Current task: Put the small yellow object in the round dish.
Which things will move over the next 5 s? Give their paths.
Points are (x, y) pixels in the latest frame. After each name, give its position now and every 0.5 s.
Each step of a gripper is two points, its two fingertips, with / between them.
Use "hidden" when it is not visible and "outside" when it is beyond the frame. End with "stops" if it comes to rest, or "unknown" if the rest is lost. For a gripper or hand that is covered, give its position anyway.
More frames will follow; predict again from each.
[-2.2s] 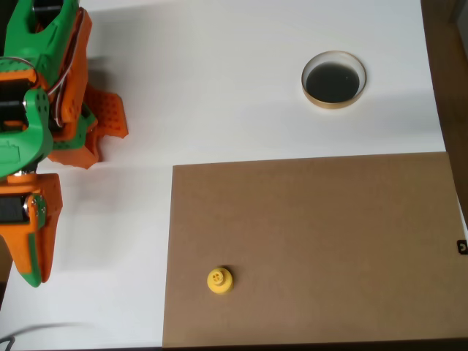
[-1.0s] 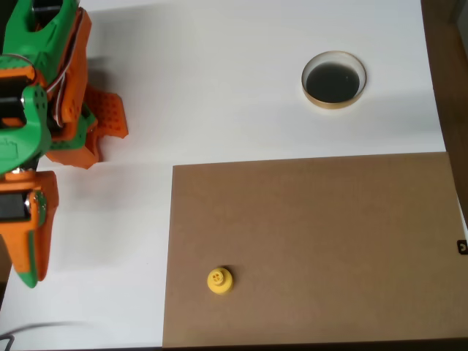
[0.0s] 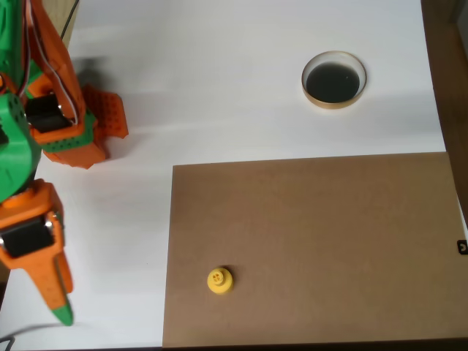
small yellow knob: (220, 281) (220, 281) (220, 281) (220, 281) hidden hidden hidden hidden (230, 260) (258, 199) (288, 123)
gripper: (70, 297)/(70, 320) (131, 285)/(145, 309) (165, 280)/(186, 303) (202, 265)/(230, 286) (207, 278)/(234, 301) (209, 281)/(231, 302) (214, 278)/(235, 297) (214, 277)/(225, 287) (218, 254)/(231, 261) (253, 195)/(268, 195) (280, 131)/(294, 126)

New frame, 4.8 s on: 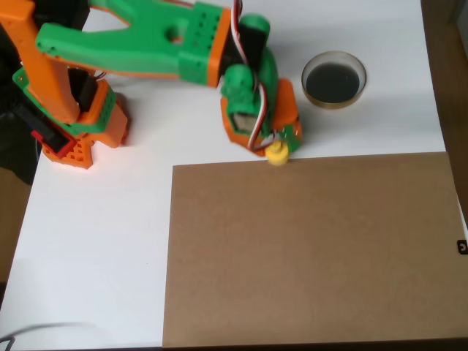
small yellow knob: (277, 152) (300, 95) (317, 74) (330, 69) (328, 63) (329, 76) stops
gripper: (267, 153)/(282, 150) (295, 96)/(309, 90) (309, 83)/(322, 76) (325, 76)/(338, 69) (320, 74)/(332, 67) (319, 83)/(338, 74) (315, 83)/(350, 62) (267, 116)/(303, 93) (225, 213)/(270, 207) (156, 280)/(184, 302) (87, 293)/(85, 317)

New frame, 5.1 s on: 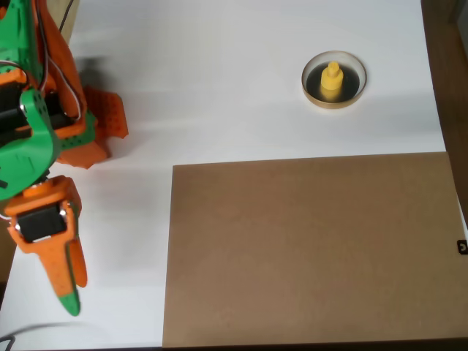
gripper: (84, 291)/(79, 314) (56, 287)/(47, 295) (55, 286)/(55, 286) (66, 268)/(66, 268) (46, 269)/(46, 269) (66, 273)/(66, 273) (64, 277)/(64, 277) (60, 283)/(60, 283) stops

